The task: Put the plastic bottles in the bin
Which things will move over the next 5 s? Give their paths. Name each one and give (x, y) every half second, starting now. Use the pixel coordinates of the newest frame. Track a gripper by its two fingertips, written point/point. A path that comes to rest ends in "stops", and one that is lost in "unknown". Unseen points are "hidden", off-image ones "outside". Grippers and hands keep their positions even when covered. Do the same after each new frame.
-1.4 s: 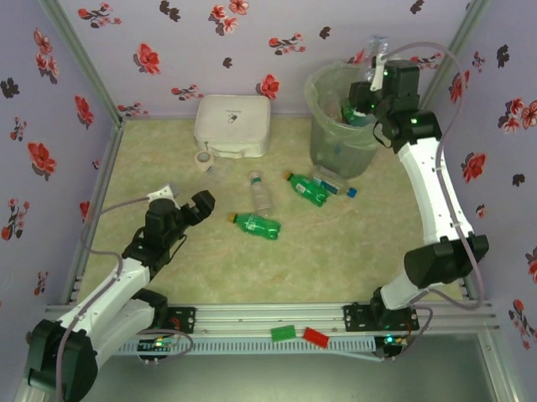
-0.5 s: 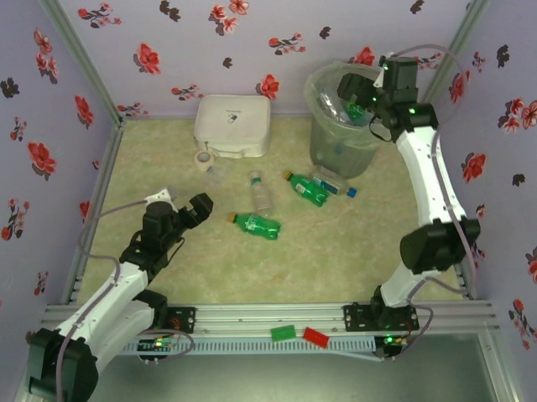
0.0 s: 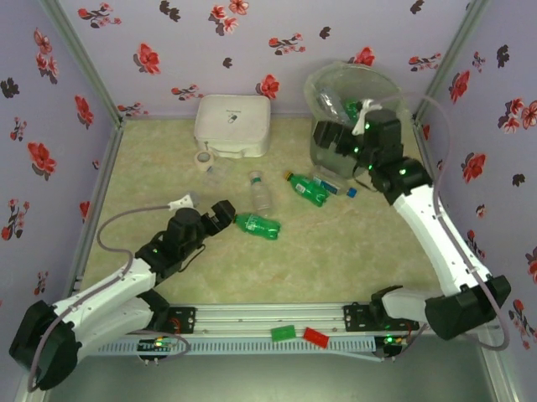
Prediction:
green bottle with yellow cap: (256, 225) (255, 228) (254, 230) (253, 232) (247, 219) (240, 206) (236, 197) (243, 190) (285, 149) (355, 86) (362, 99)
robot's left gripper: (210, 218)/(230, 205) (224, 233)/(242, 214) (237, 233)/(254, 212) (240, 236)/(253, 220) (234, 225)/(245, 213) (227, 198)/(238, 188) (230, 197)/(240, 188) (227, 198)/(243, 183) (205, 191)/(220, 175) (205, 199)/(223, 184) (207, 202)/(226, 189)
robot's right gripper: (321, 126)/(351, 133) (308, 171)/(339, 174) (316, 180)/(348, 182) (312, 185)/(344, 185) (284, 197)/(311, 192) (242, 210)/(263, 199) (238, 213)/(252, 204) (239, 210)/(250, 203) (276, 173)/(290, 169) (358, 91)/(375, 94) (353, 102)/(377, 105)

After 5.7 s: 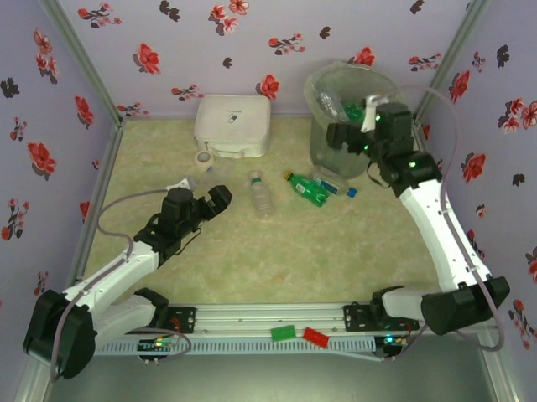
green bottle with yellow cap: (307, 188) (307, 188) (306, 190) (296, 196) (294, 201) (308, 163) (331, 99) (349, 82) (355, 107) stops
robot's right gripper: (334, 128)/(367, 129) (297, 201)/(324, 196) (290, 190)/(315, 178) (288, 206)/(307, 190) (291, 207)/(305, 195) (291, 198)/(305, 189) (309, 125)/(326, 122) (342, 85)/(360, 86) (336, 95)/(368, 98) (345, 125)/(378, 129) (327, 190)/(354, 193)

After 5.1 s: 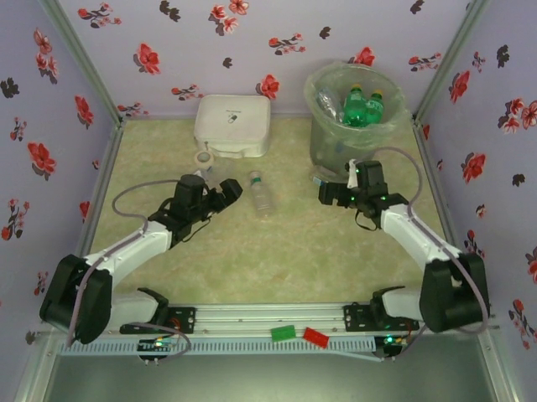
clear bottle with blue cap: (332, 183) (331, 183) (328, 183) (322, 185) (315, 186) (310, 164) (333, 122) (380, 78) (379, 86) (382, 96) (383, 97)
robot's left gripper: (219, 202)/(239, 187) (221, 201)/(240, 187) (221, 201)/(241, 187) (221, 201)/(241, 187) (221, 201)/(240, 187) (221, 201)/(240, 187) (220, 204)/(240, 189) (218, 200)/(237, 186) (210, 203)/(229, 189) (208, 205)/(227, 190) (215, 208)/(236, 196)
robot's right gripper: (325, 191)/(351, 193) (323, 184)/(350, 180) (316, 189)/(342, 182) (308, 193)/(330, 186) (310, 197)/(322, 191) (302, 179)/(314, 174) (319, 122)/(334, 117) (372, 84)/(390, 85) (367, 93)/(384, 93) (359, 93)/(393, 94) (371, 97)/(408, 103)

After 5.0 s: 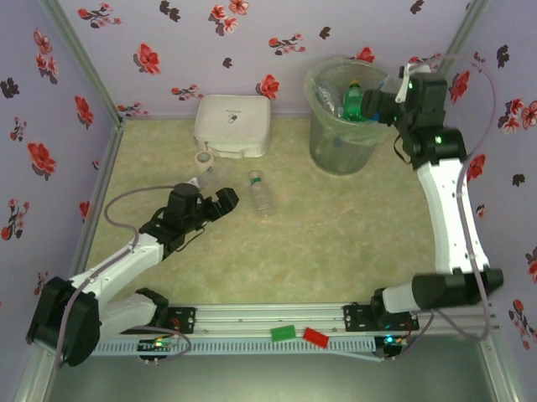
clear bottle with white cap: (261, 195) (261, 195) (261, 195) hidden (262, 187) (271, 180) (270, 179) (281, 163) (313, 116) (344, 69) (349, 65)
robot's left gripper: (215, 208)/(235, 195) (241, 211)/(267, 206) (250, 206)/(277, 205) (252, 207)/(268, 208) (261, 196)/(276, 198) (266, 197)/(280, 201) (264, 197)/(277, 202) (252, 193)/(276, 201) (204, 199)/(229, 191) (201, 207)/(225, 198) (198, 209)/(222, 199)
robot's right gripper: (371, 97)/(408, 102) (333, 164)/(360, 173) (329, 180)/(353, 191) (329, 178)/(352, 189) (313, 172)/(331, 182) (278, 174)/(294, 178) (266, 178)/(276, 182) (267, 175)/(275, 178) (328, 94)/(339, 99) (345, 59)/(356, 67) (347, 58)/(359, 66)

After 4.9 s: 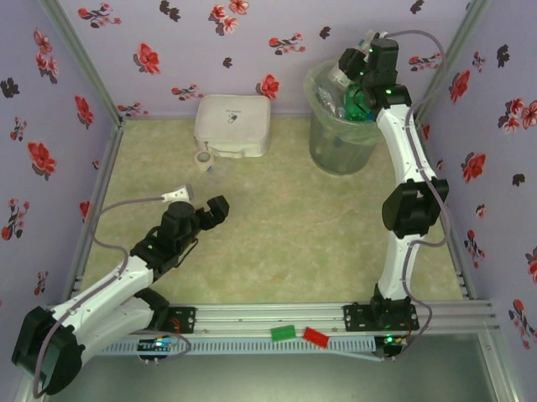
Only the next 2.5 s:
robot's left gripper: (198, 209)/(222, 199) (197, 210)/(222, 200) (190, 209)/(214, 198) (155, 201)/(182, 188) (128, 199)/(157, 185) (134, 200)/(164, 192)
robot's right gripper: (347, 57)/(359, 65) (343, 64)/(362, 74) (359, 55)/(385, 66) (339, 134)/(373, 137) (343, 190)/(374, 191) (360, 187)/(389, 191)

